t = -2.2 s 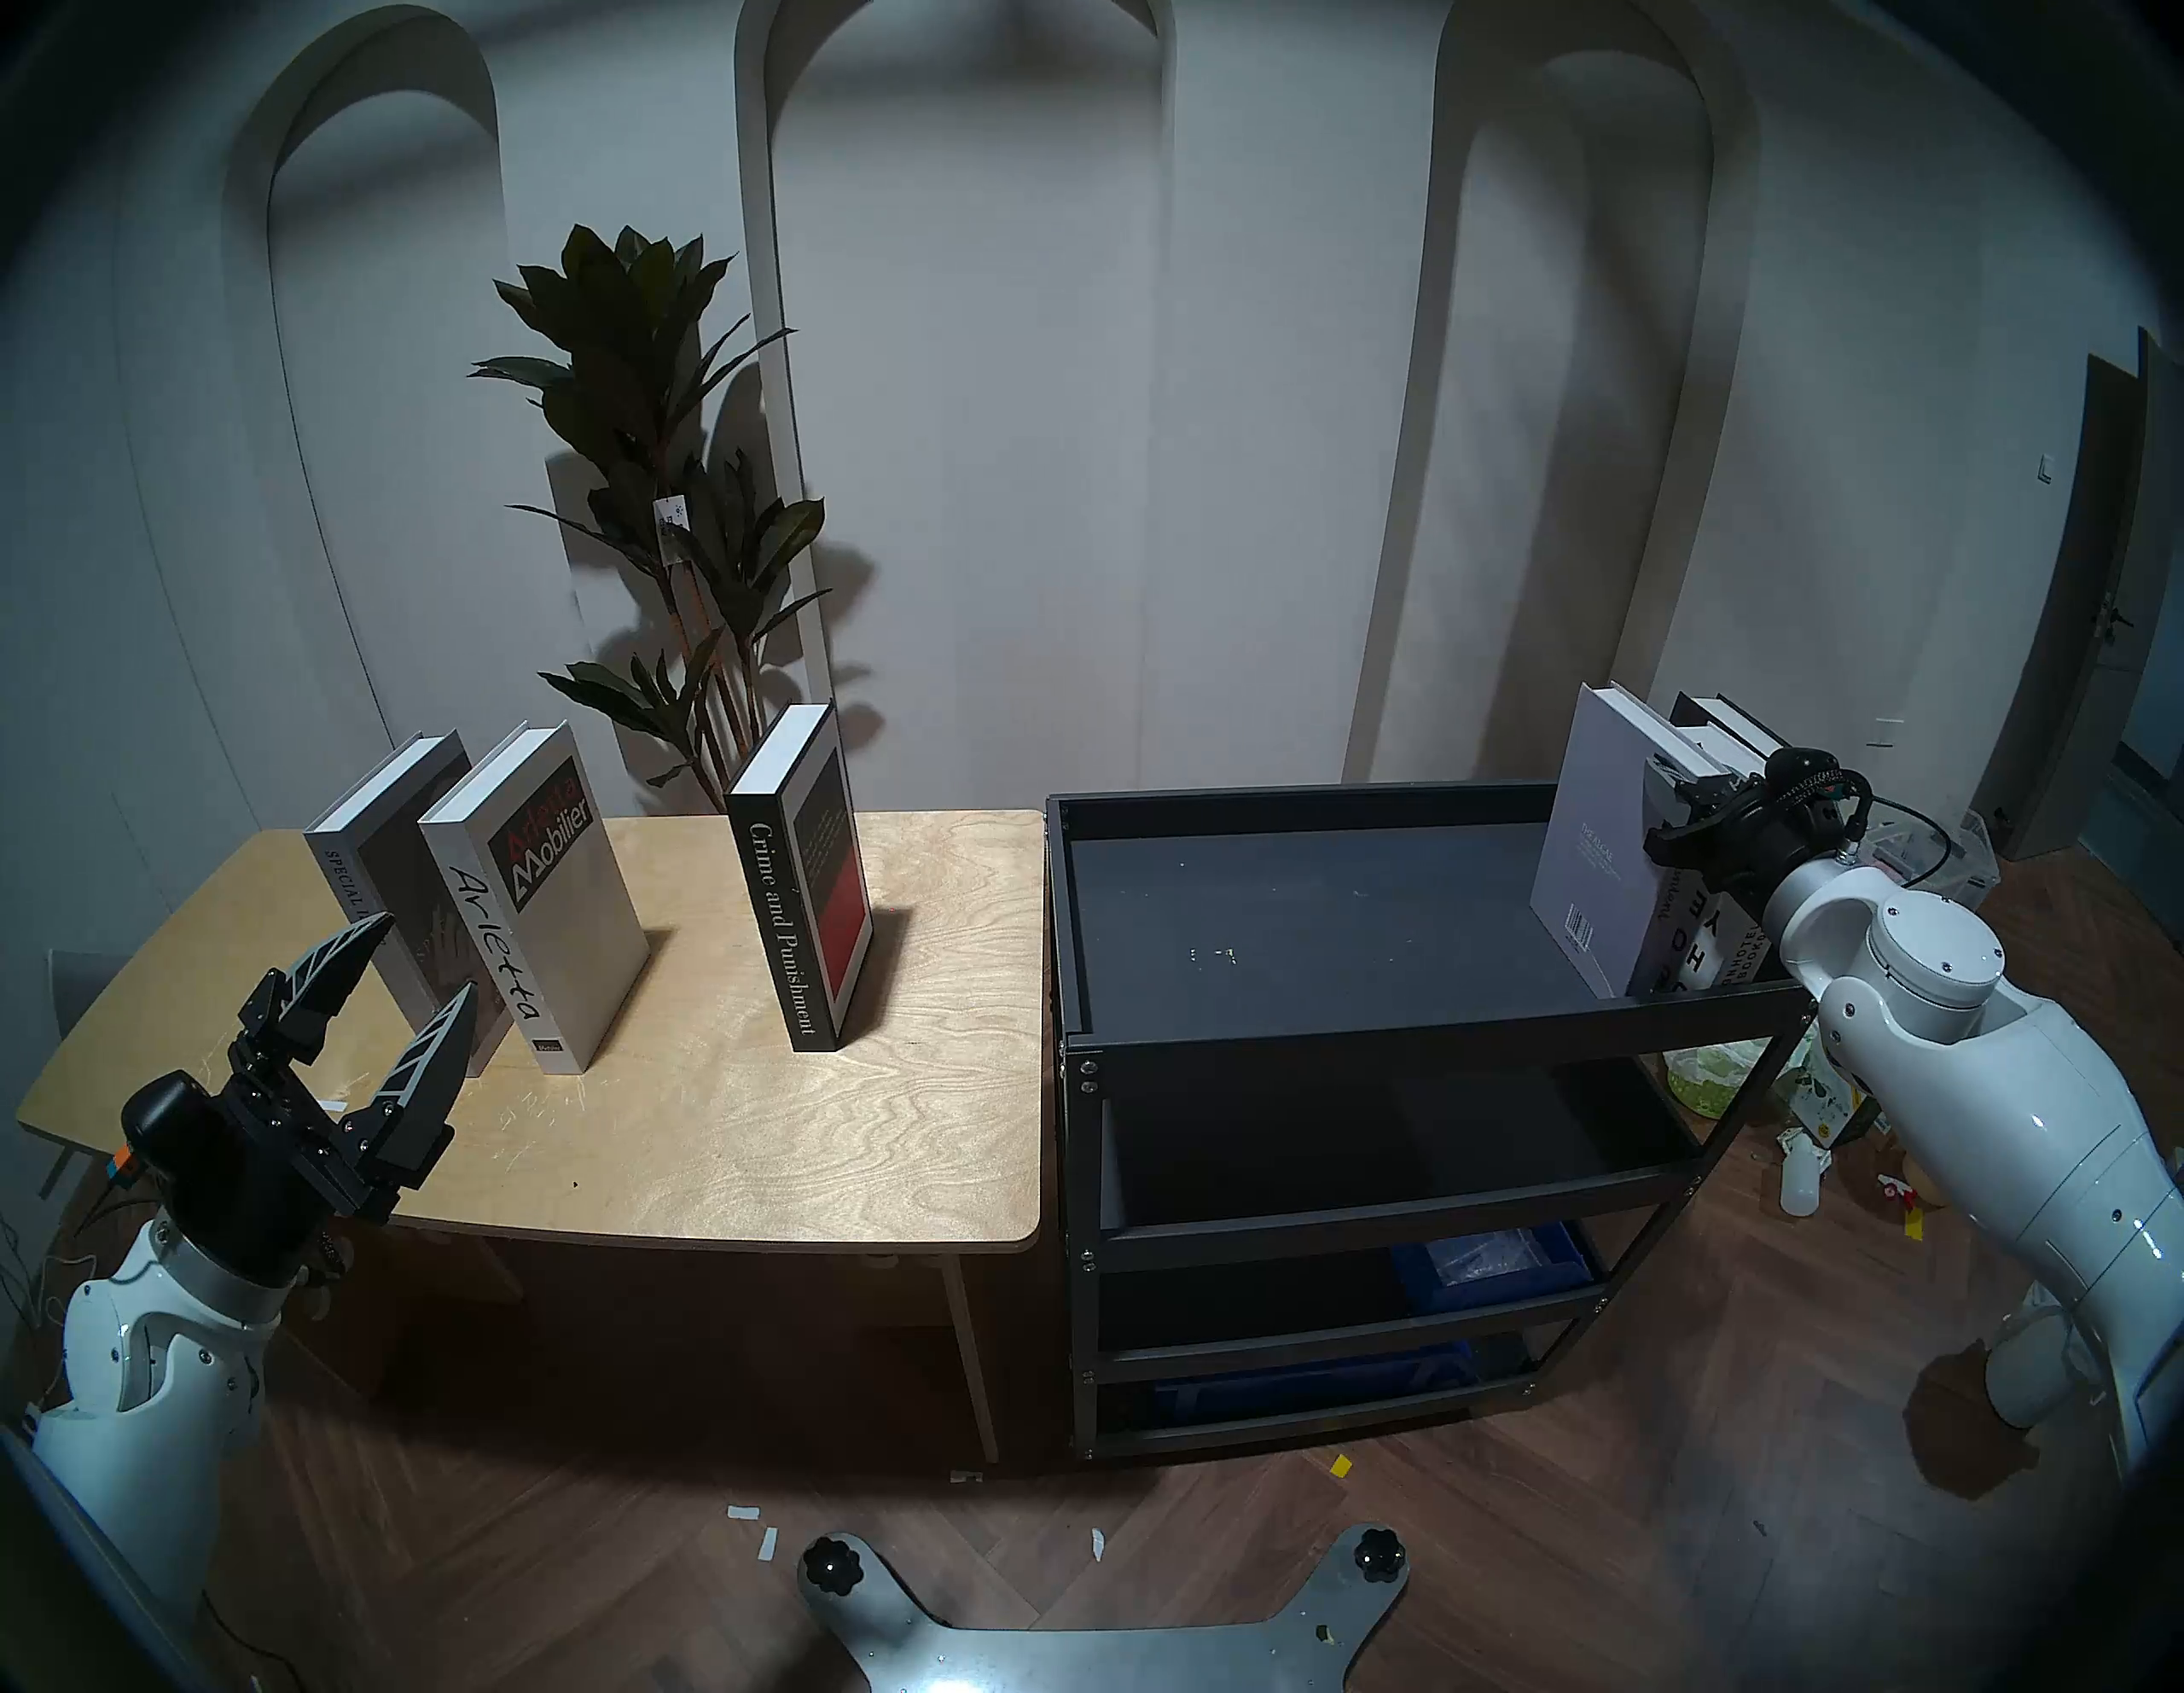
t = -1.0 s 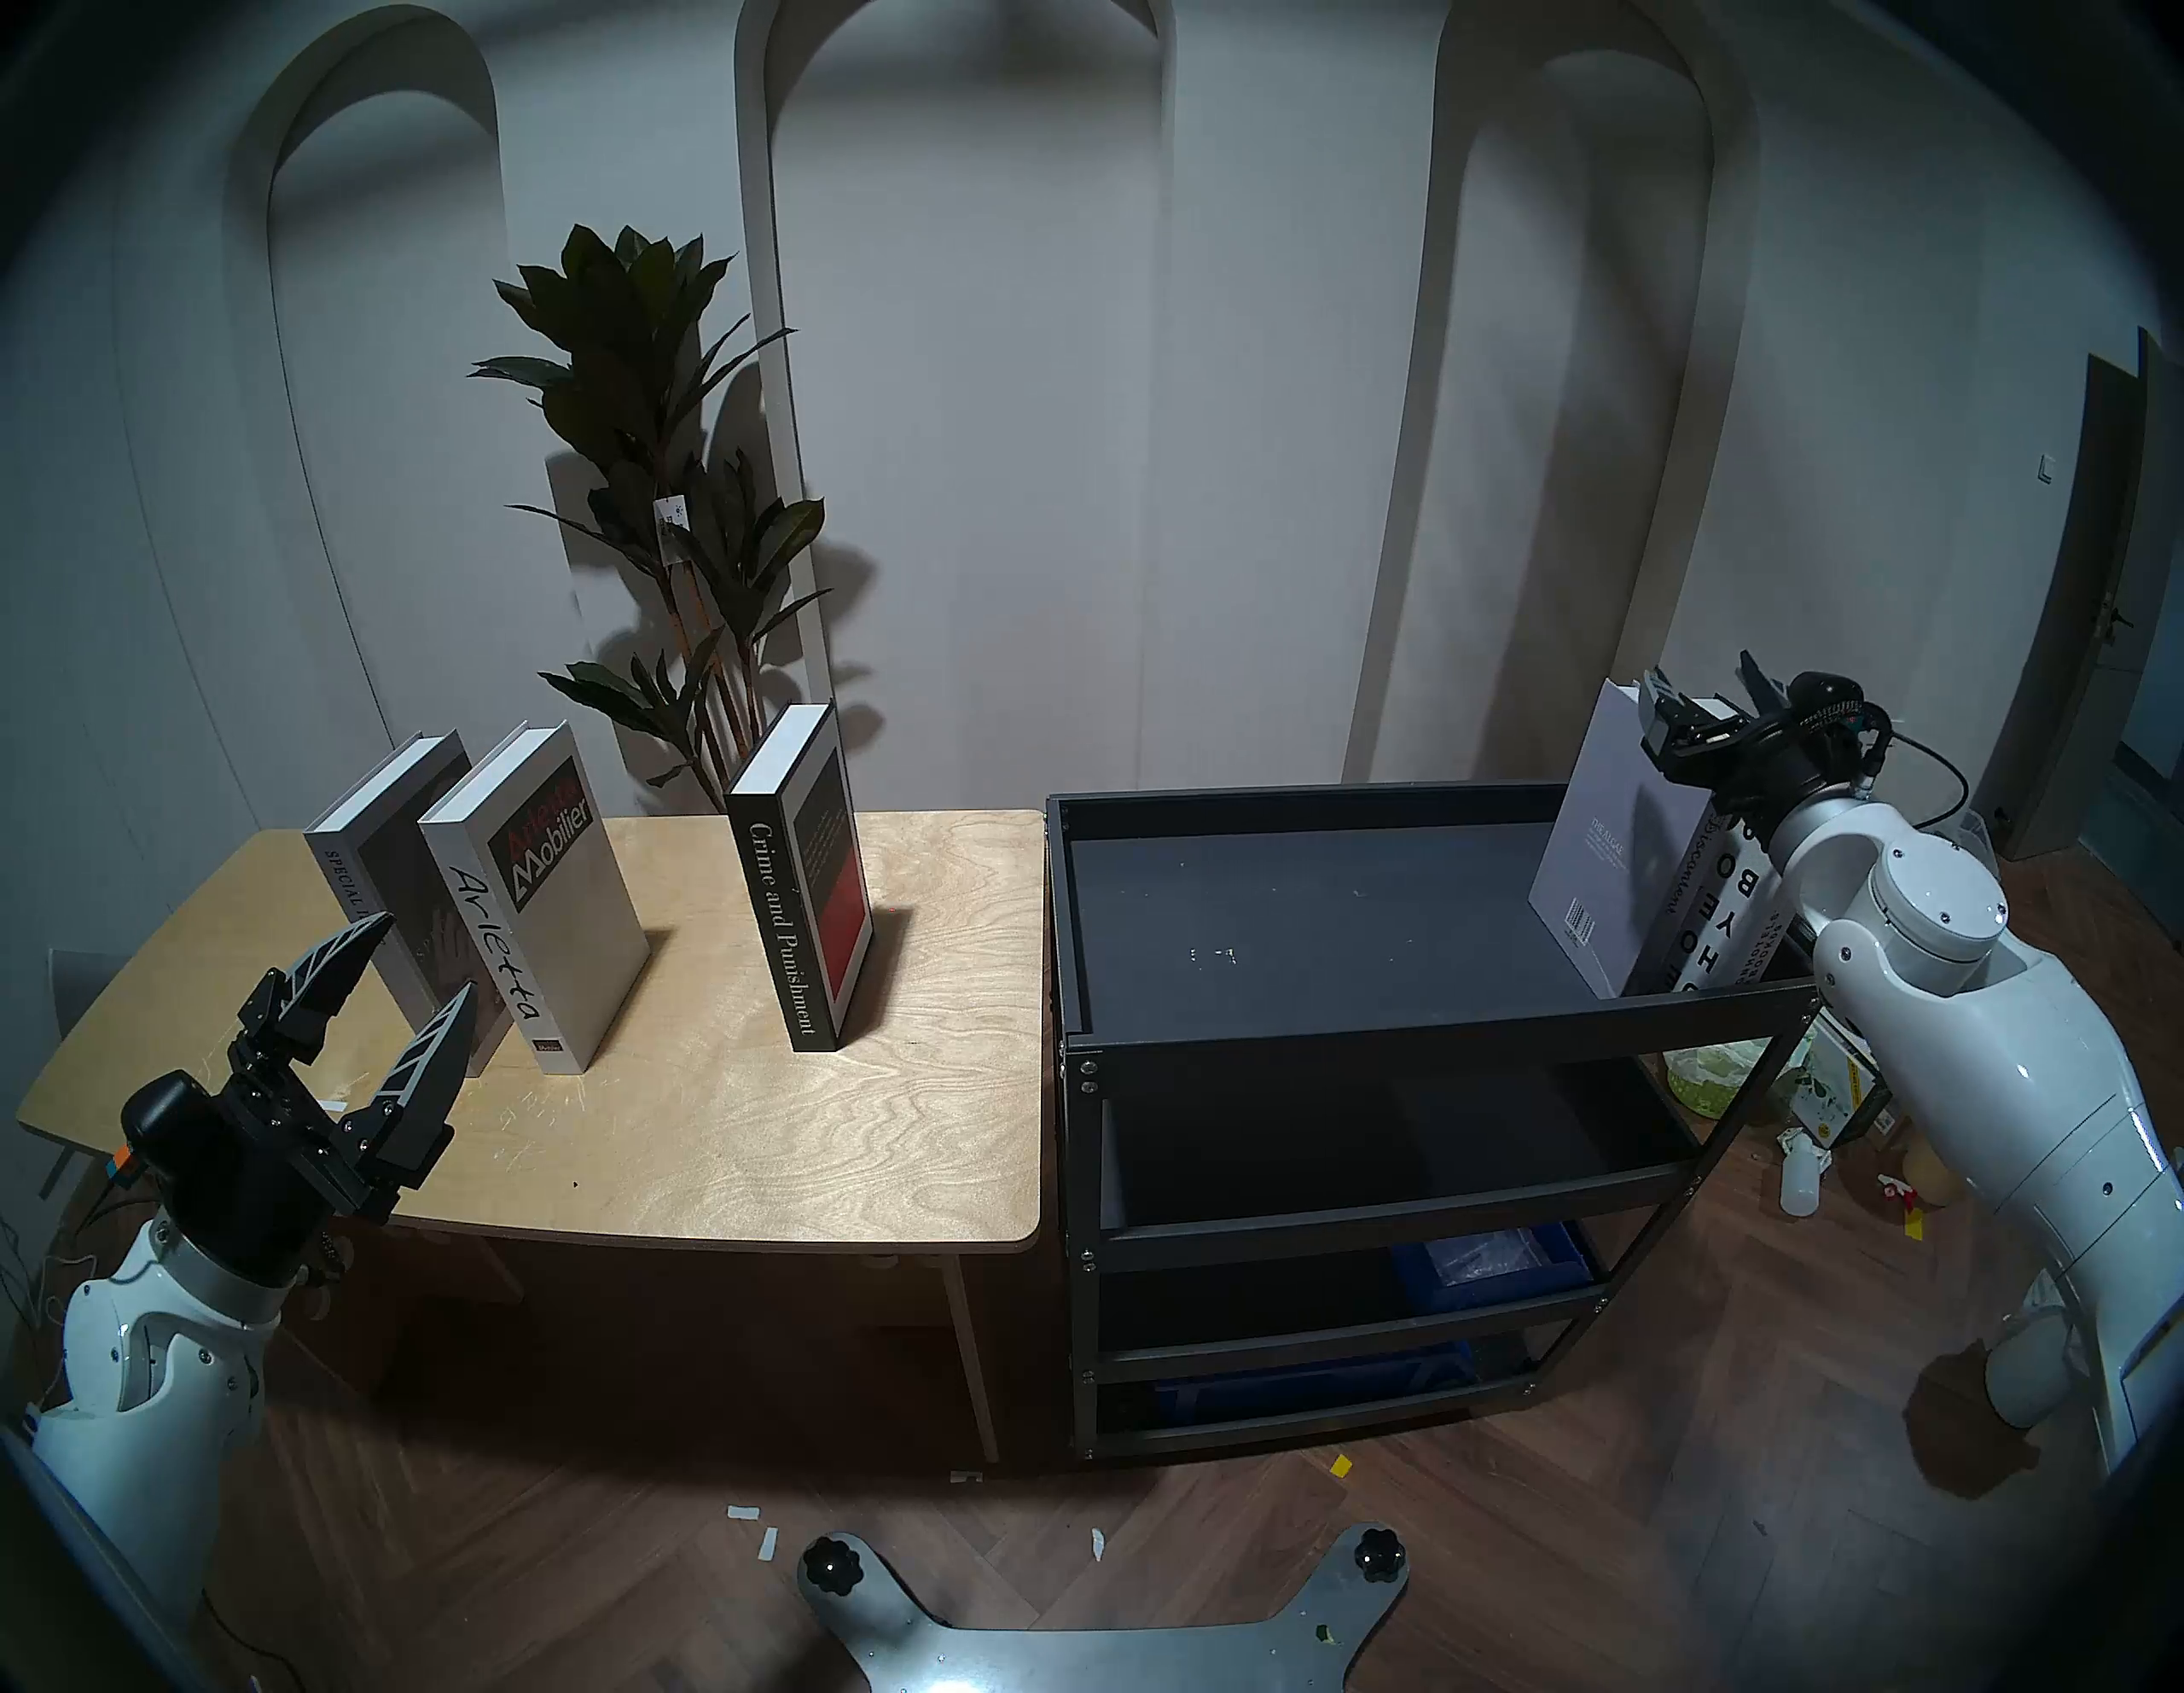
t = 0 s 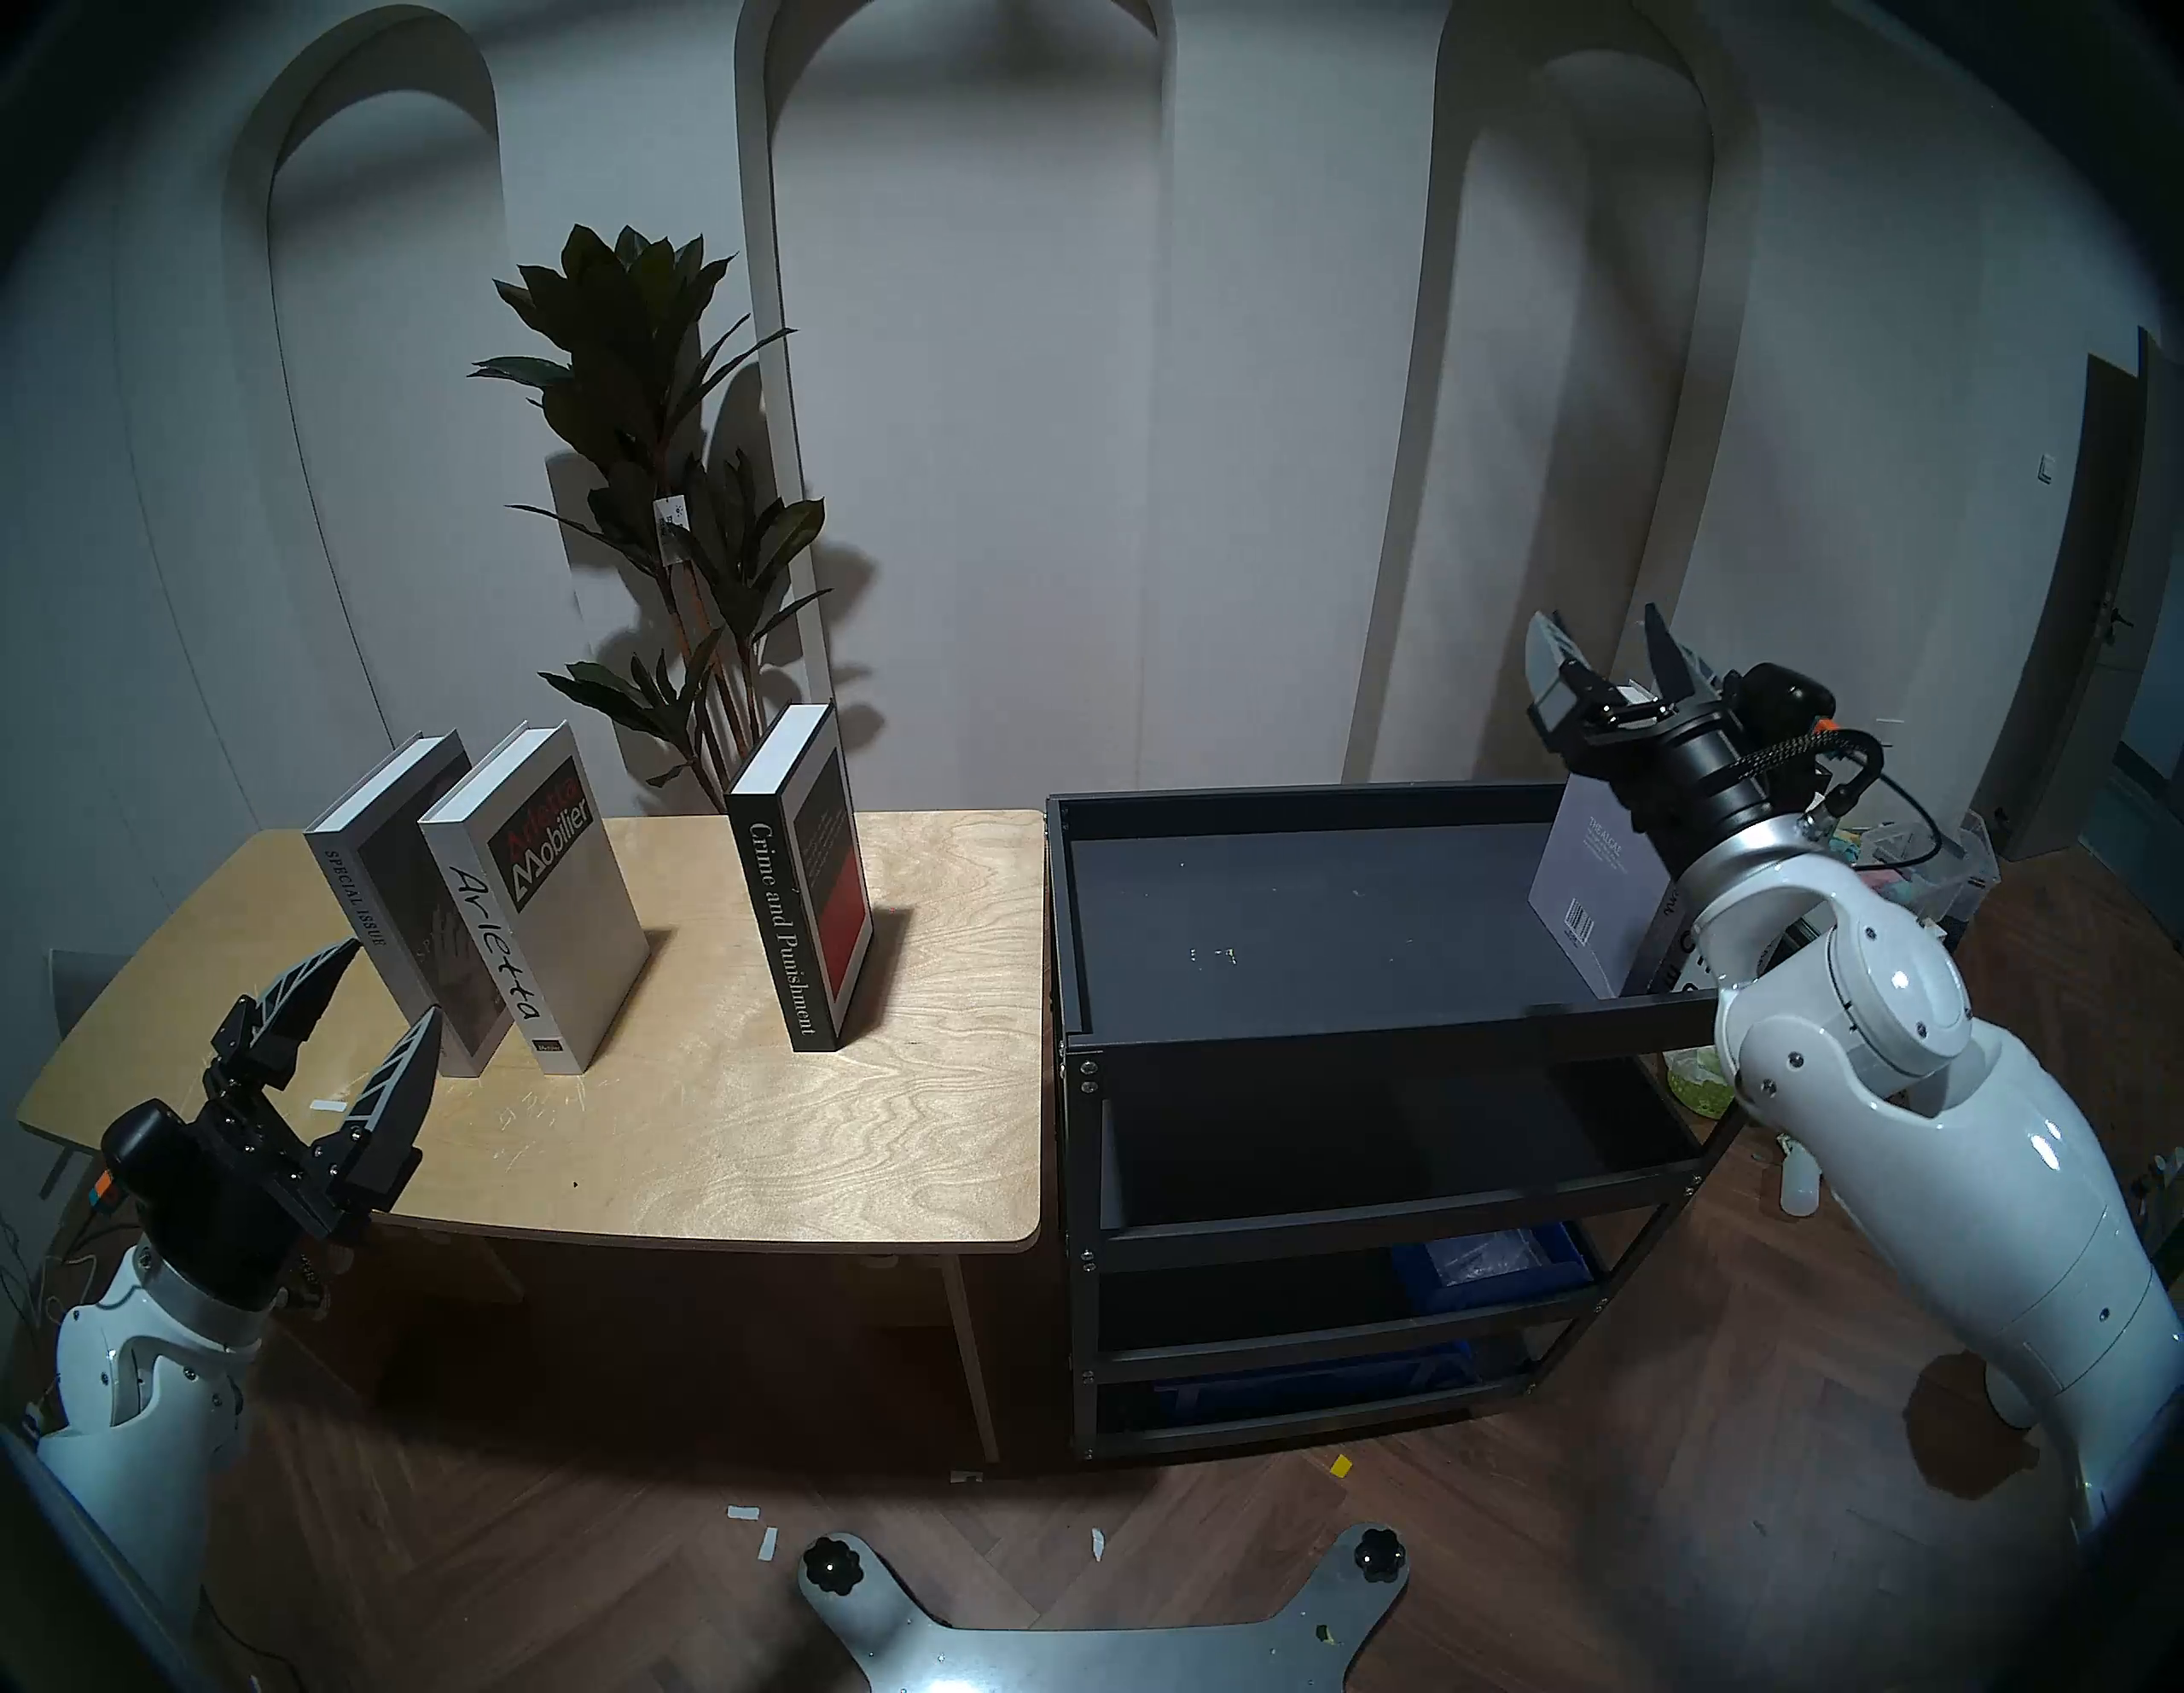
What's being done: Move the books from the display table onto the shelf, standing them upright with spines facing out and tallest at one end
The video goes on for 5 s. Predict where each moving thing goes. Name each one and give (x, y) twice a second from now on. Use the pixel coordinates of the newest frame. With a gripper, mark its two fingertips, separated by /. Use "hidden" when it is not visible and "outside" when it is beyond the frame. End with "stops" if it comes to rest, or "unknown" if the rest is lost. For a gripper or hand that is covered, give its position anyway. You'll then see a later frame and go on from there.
robot's left gripper: (343, 953)/(424, 1020) (250, 881)/(311, 908) (230, 854)/(280, 856) (290, 853)/(363, 879) (354, 861)/(435, 881) (377, 846)/(462, 865) (381, 828)/(467, 845) (401, 839)/(486, 857) (435, 841)/(517, 855) (436, 809)/(519, 823) (502, 802)/(536, 811)
robot's right gripper: (1616, 620)/(1522, 614) (1532, 704)/(1431, 700) (1489, 795)/(1383, 801) (1495, 818)/(1387, 826) (1486, 820)/(1376, 830) (1497, 811)/(1386, 821) (1497, 806)/(1386, 818) (1509, 804)/(1399, 818) (1504, 817)/(1398, 830) (1473, 820)/(1370, 833) (1485, 806)/(1381, 816)

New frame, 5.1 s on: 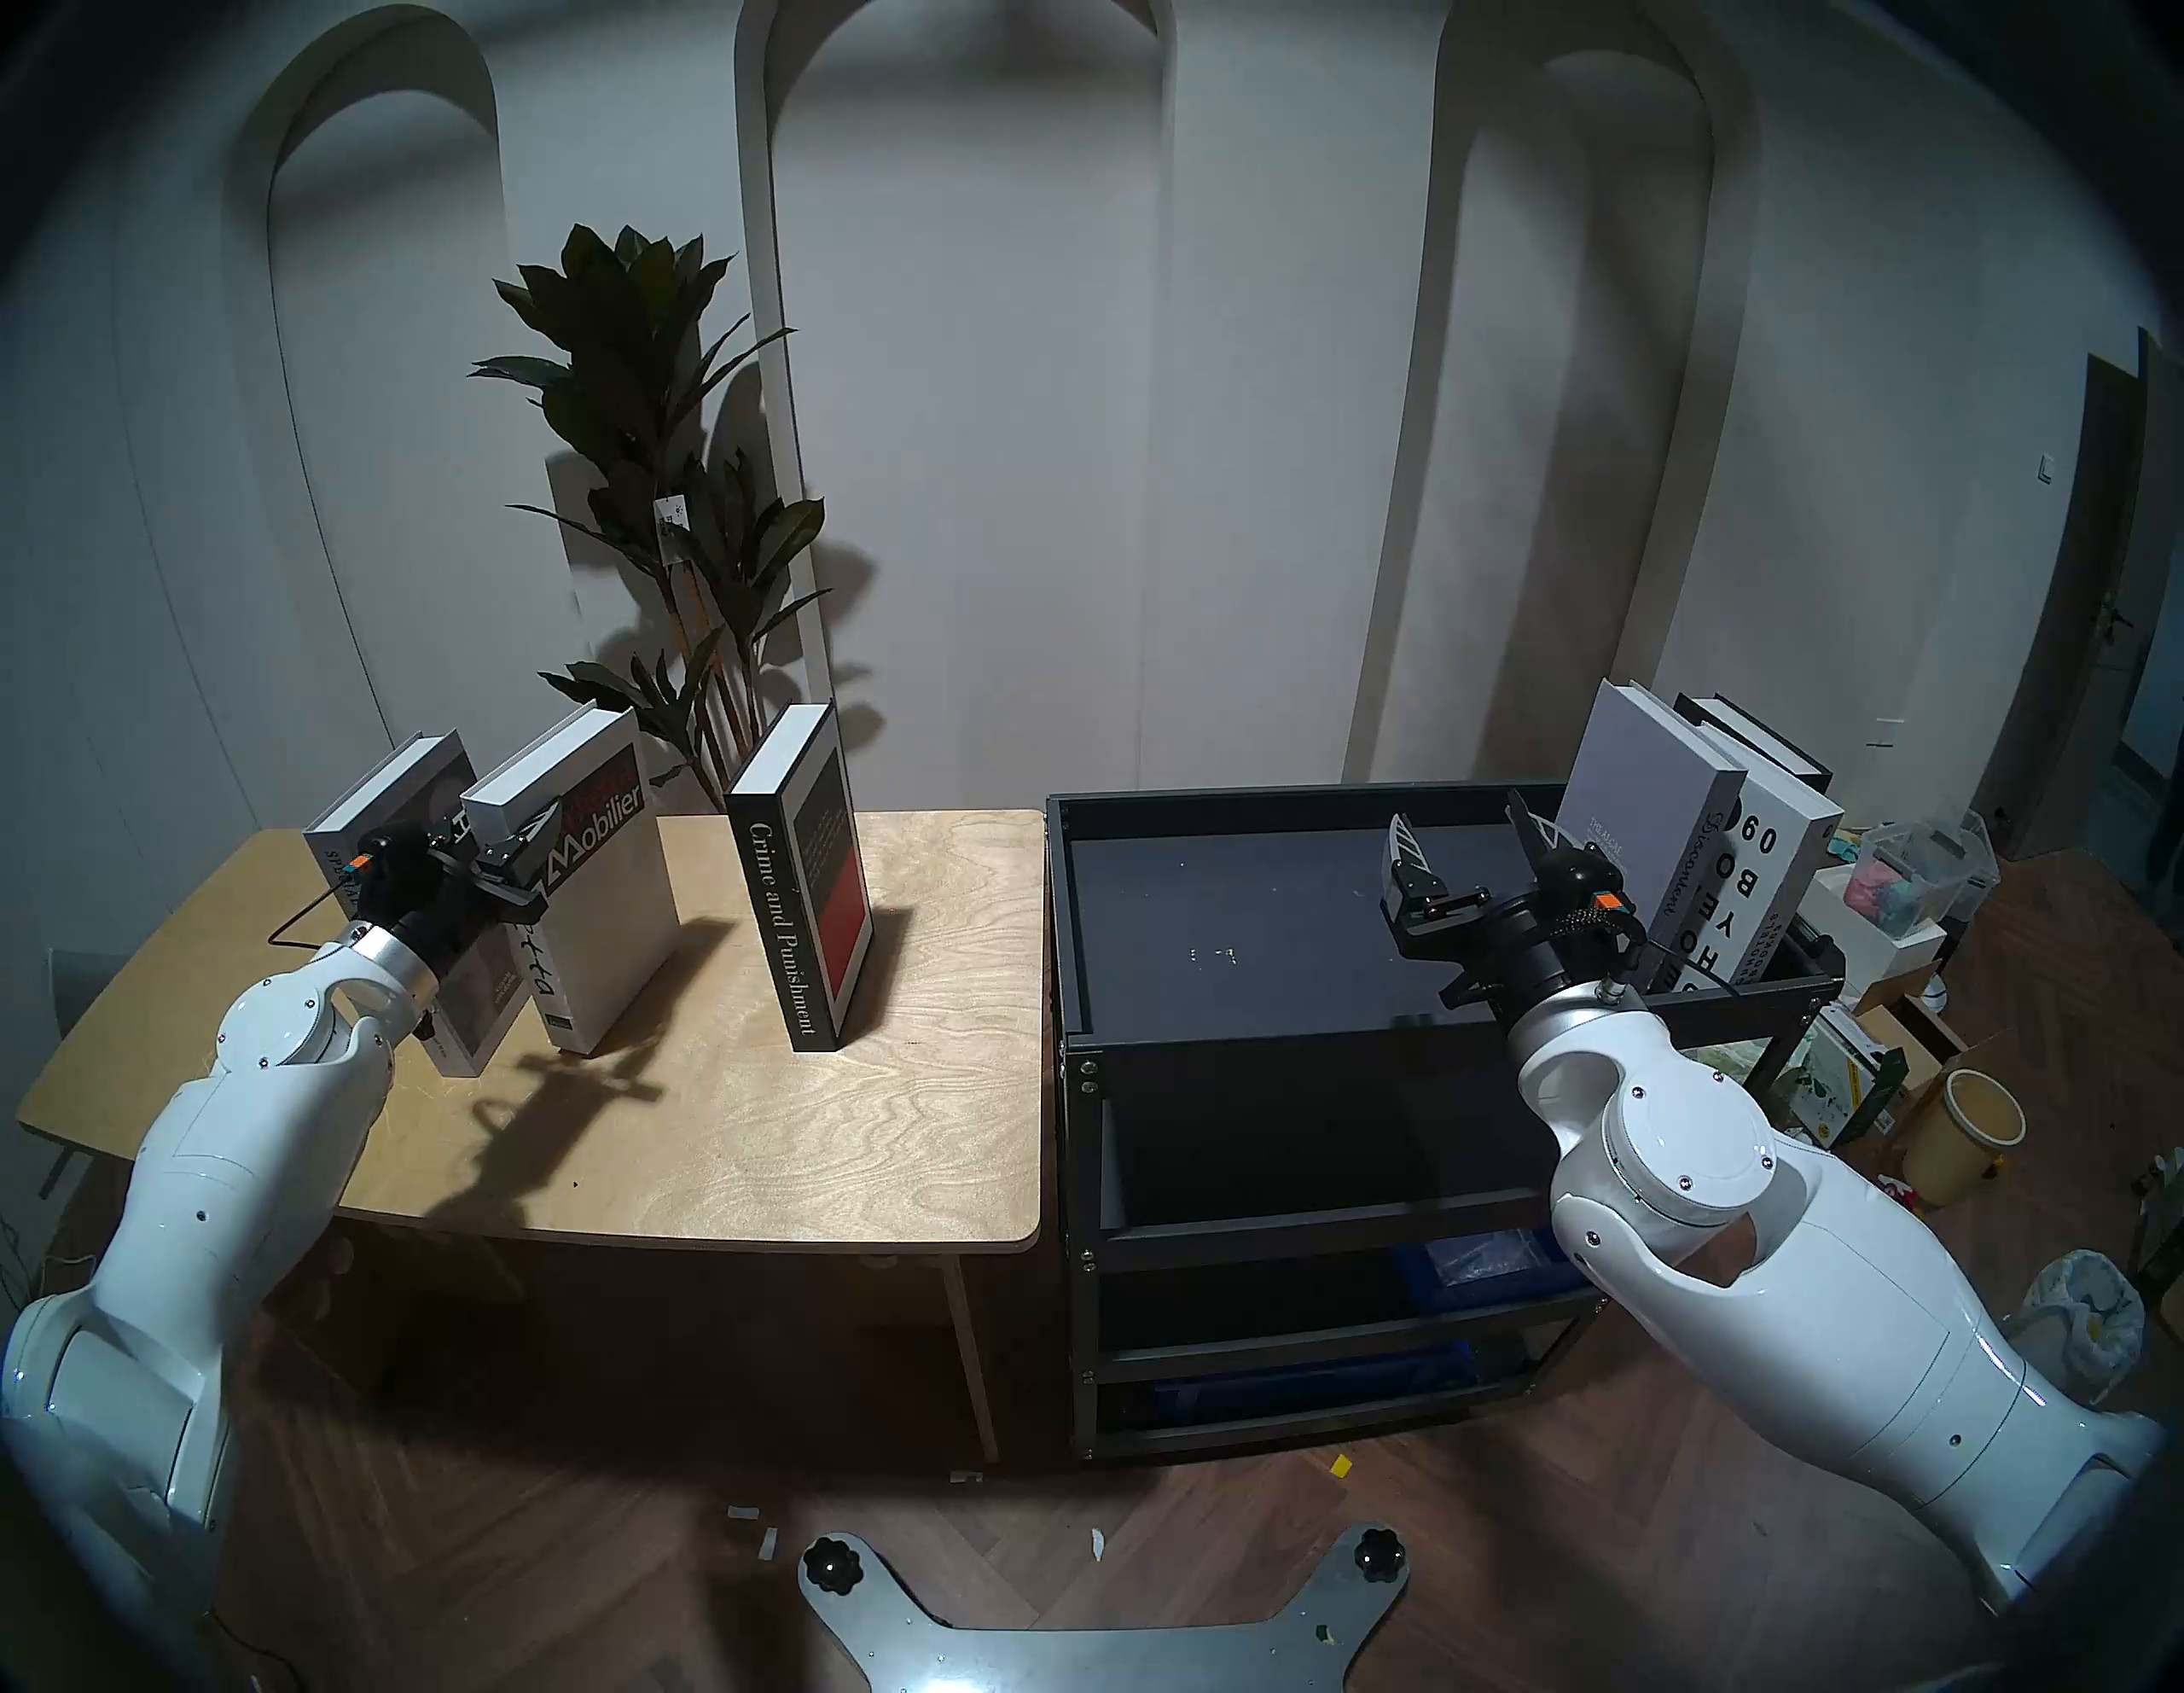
white Arietta book: (577, 877) (557, 820) (539, 757) (522, 668) (514, 544) (533, 436) (654, 415) (803, 434) (843, 482) (873, 508) (925, 508)
robot's left gripper: (506, 796)/(541, 805) (475, 739)/(510, 745) (439, 675)/(474, 677) (414, 577)/(449, 576) (408, 426)/(448, 424) (395, 283)/(437, 270) (492, 216)/(541, 197) (689, 230)/(746, 211) (727, 300)/(785, 284) (785, 325)/(844, 311) (831, 322)/(891, 308)
robot's right gripper: (1487, 808)/(1382, 817) (1486, 821)/(1380, 833) (1480, 824)/(1372, 837) (1483, 821)/(1374, 834) (1484, 822)/(1375, 835) (1483, 822)/(1374, 836) (1482, 822)/(1373, 836) (1482, 823)/(1373, 837) (1481, 823)/(1372, 837) (1459, 824)/(1350, 839) (1313, 785)/(1196, 806)

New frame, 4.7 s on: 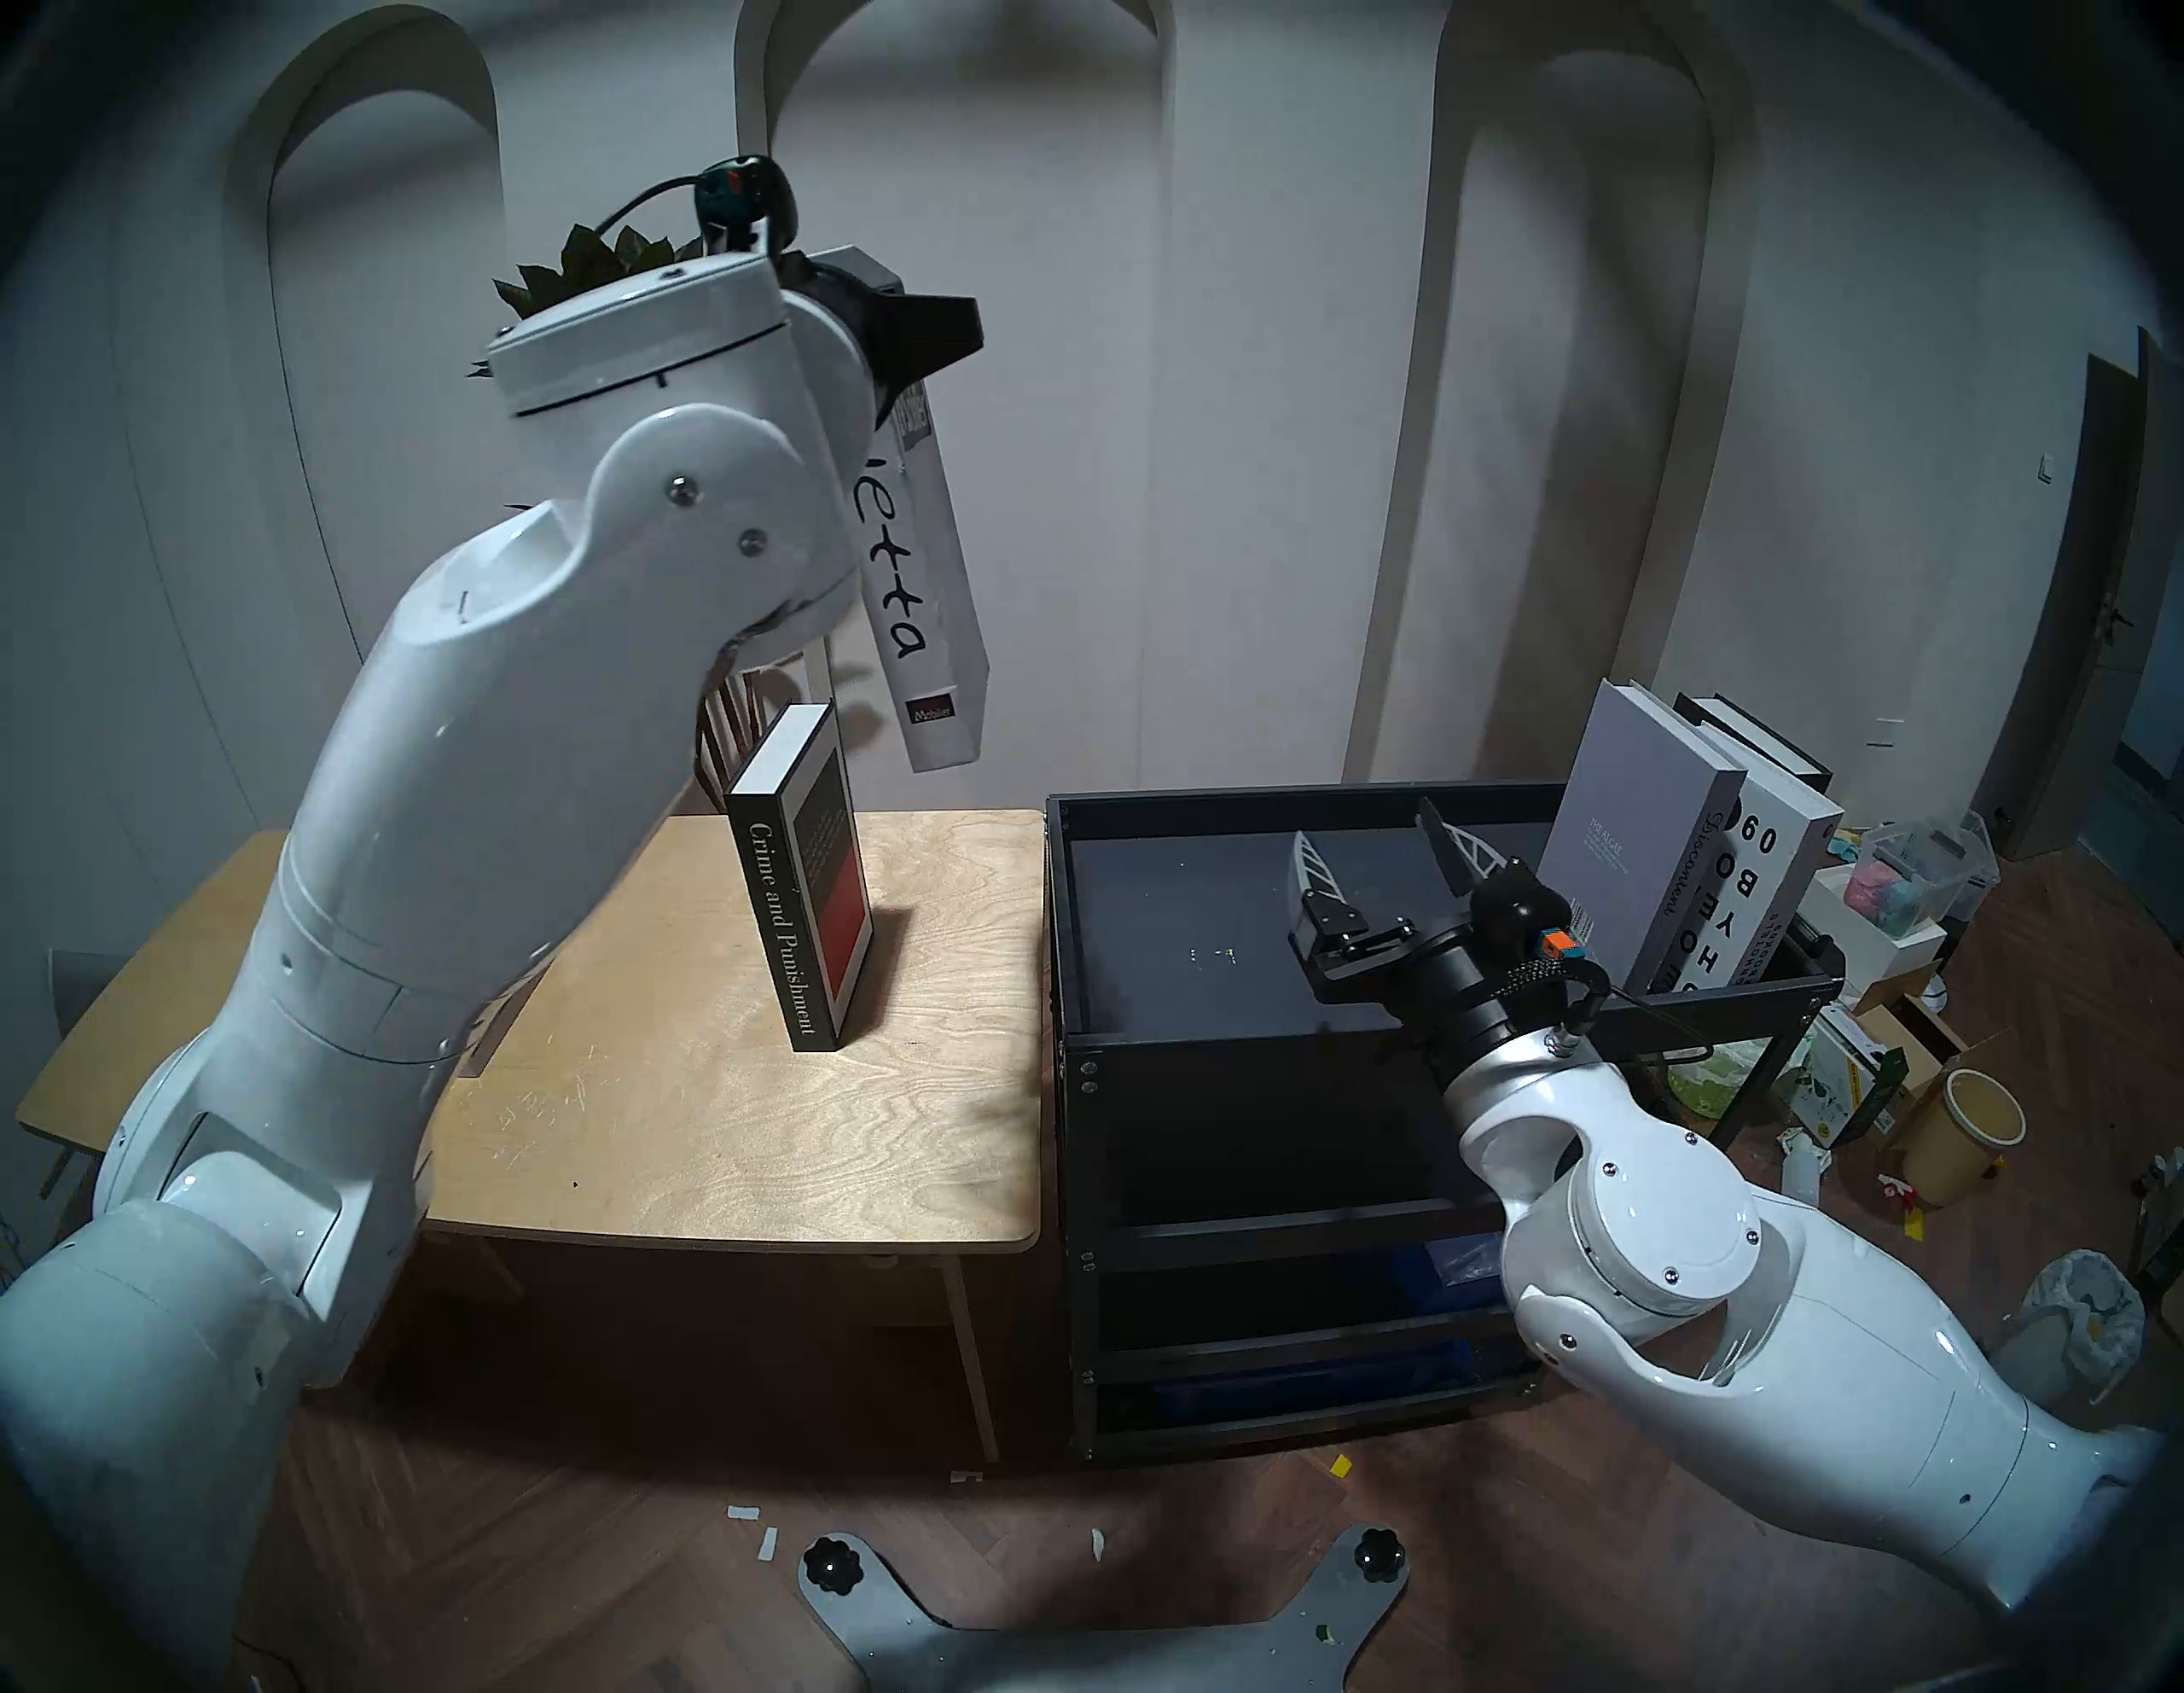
white Arietta book: (891, 512) (949, 505) (976, 495) (979, 522) hidden hidden hidden hidden (1196, 585) (1290, 557) (1349, 537)
robot's left gripper: (801, 327)/(861, 313) (864, 313)/(923, 300) (884, 301)/(942, 286) (873, 333)/(929, 317) (875, 393)/(931, 376) (874, 404)/(929, 385) (889, 418)/(949, 390) (871, 288)/(1014, 173) outside outside outside
robot's right gripper: (1409, 822)/(1298, 839) (1241, 760)/(1116, 786) (1114, 734)/(984, 768) (1079, 684)/(954, 714) (1046, 641)/(926, 668) (1032, 589)/(910, 607) (987, 604)/(908, 617) (1078, 600)/(1010, 612) (1200, 606)/(1140, 617) (1279, 565)/(1221, 573) (1370, 537)/(1314, 540)

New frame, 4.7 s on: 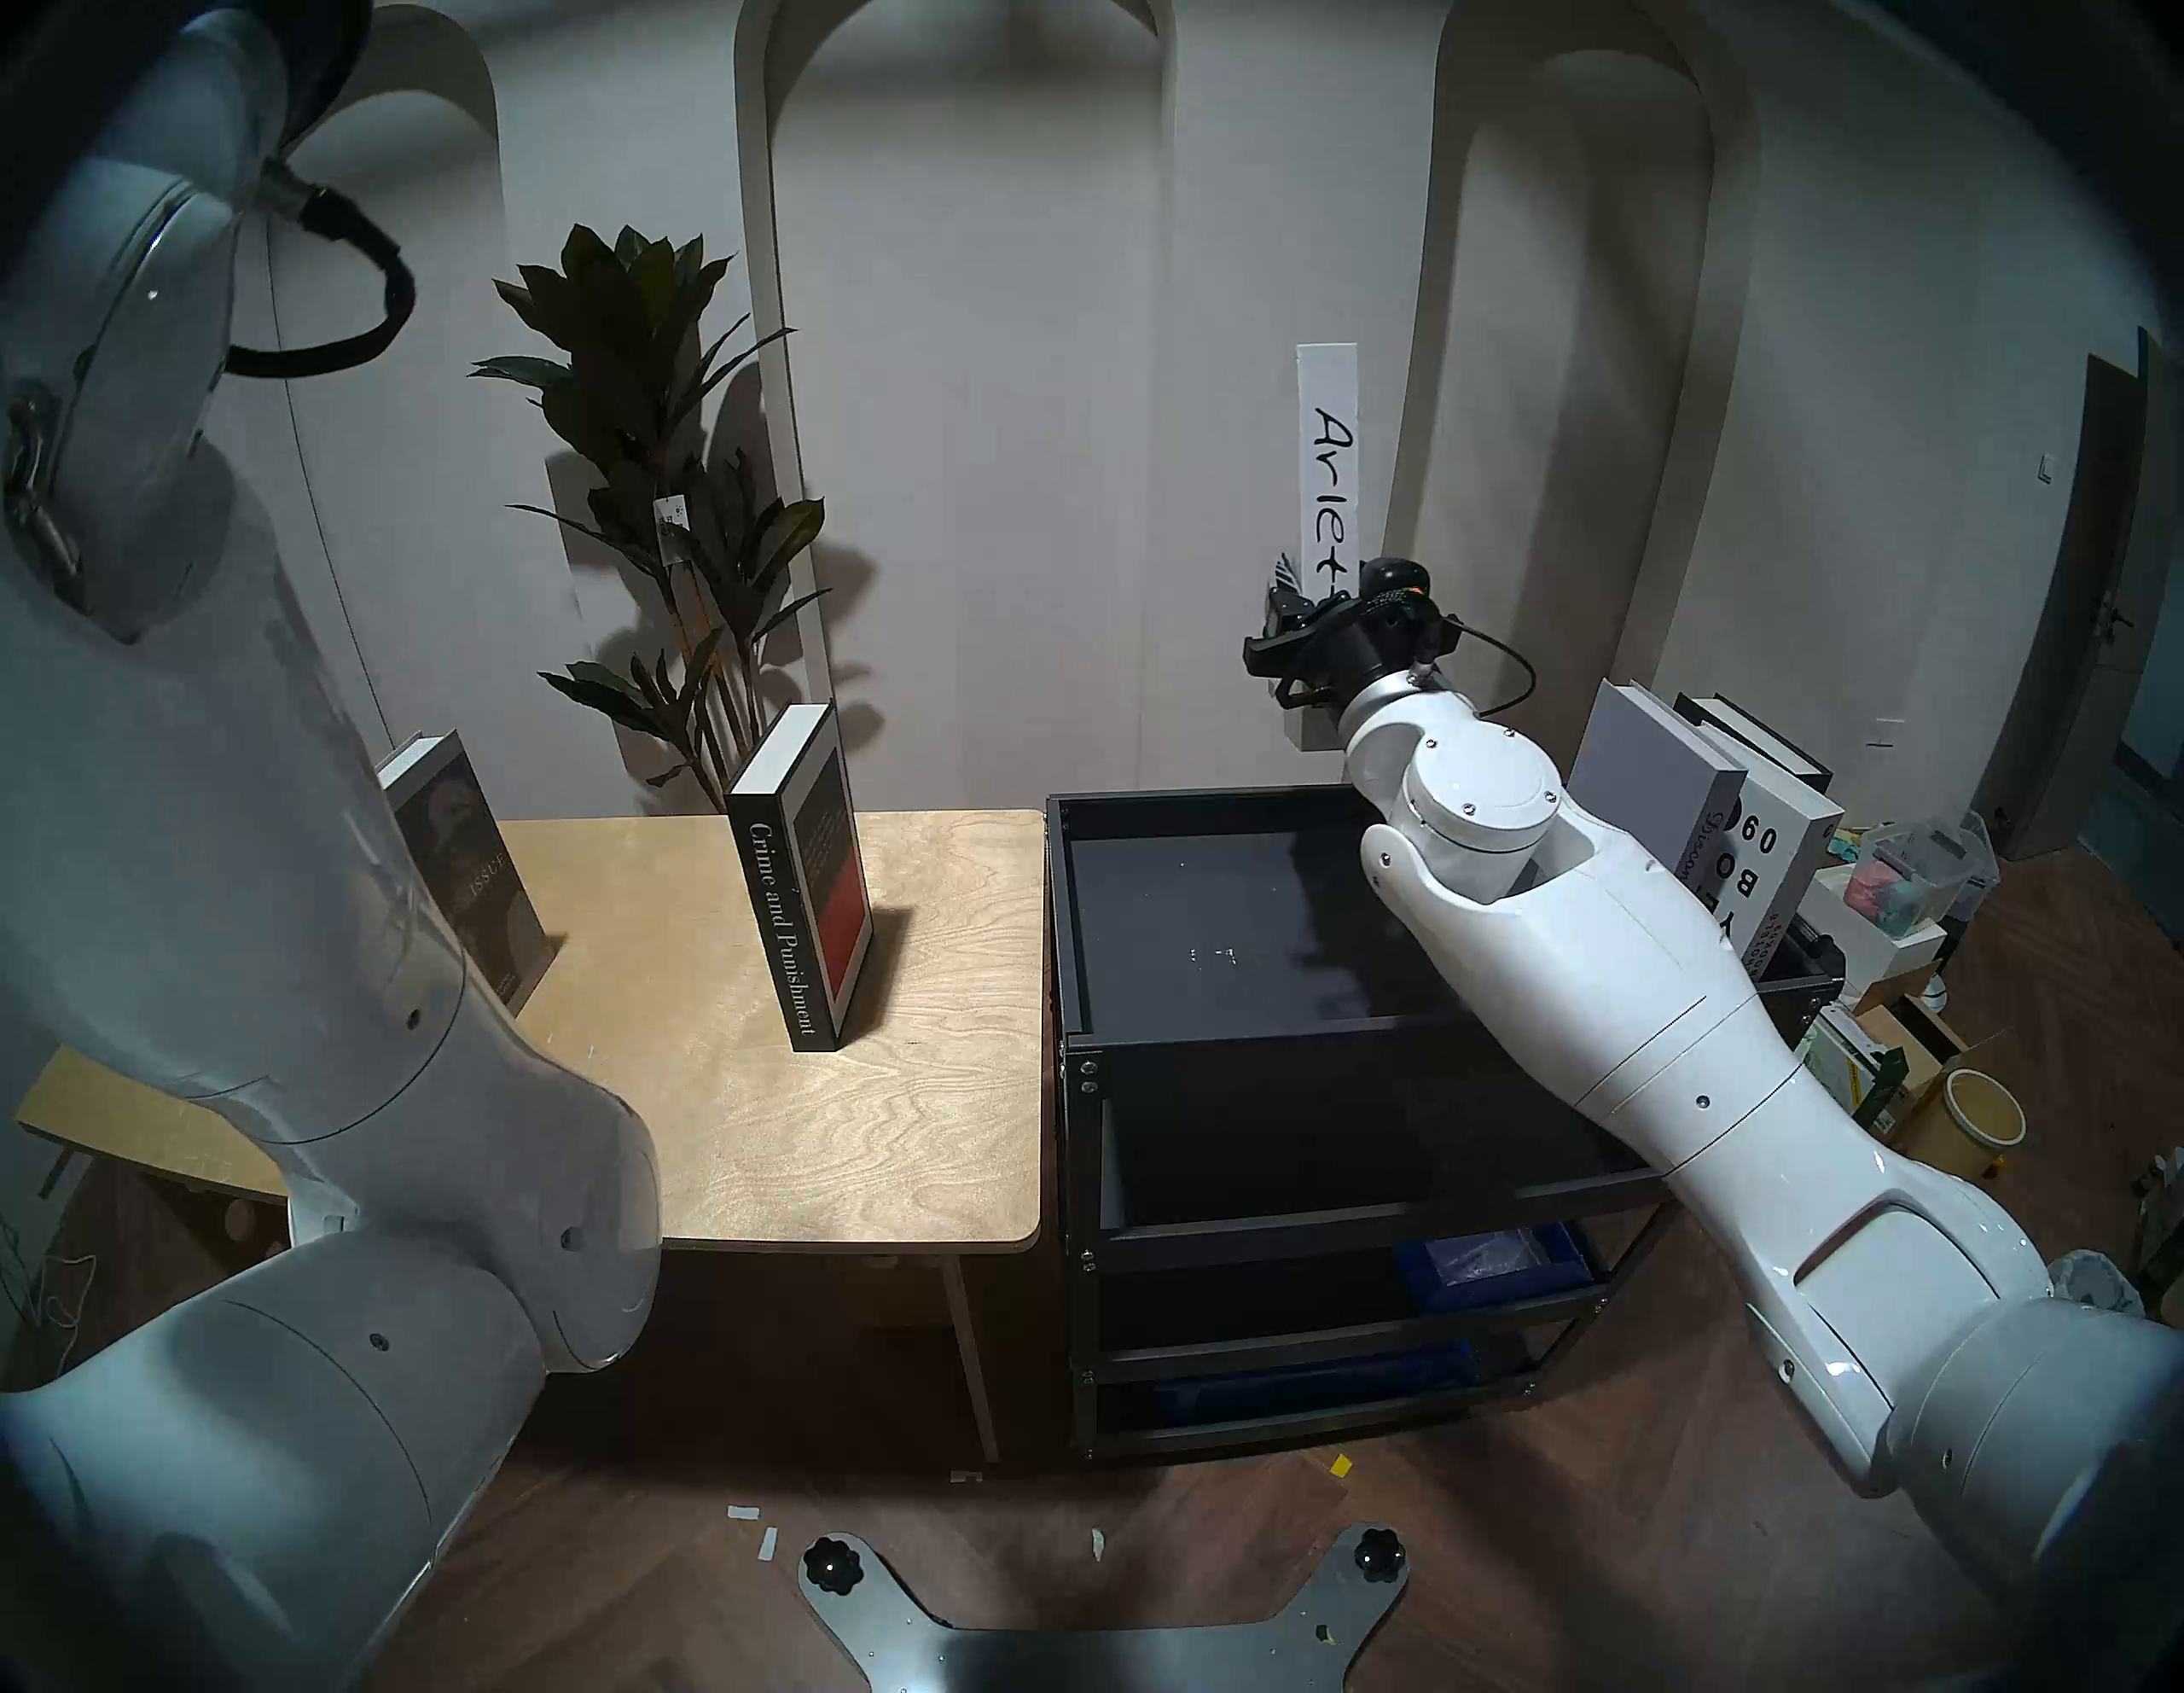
white Arietta book: (1327, 546) (1363, 531) (1387, 515) (1359, 545) (1343, 590) (1364, 639) (1416, 700) (1464, 754) (1478, 799) (1493, 810) (1509, 820)
robot's right gripper: (1314, 556)/(1256, 562) (1396, 529)/(1341, 531) (1392, 526)/(1339, 529) (1371, 536)/(1318, 542) (1348, 603)/(1297, 613) (1368, 633)/(1319, 645) (1425, 697)/(1376, 710) (1473, 750)/(1425, 762) (1480, 796)/(1433, 808) (1496, 814)/(1451, 822) (1502, 858)/(1467, 863)

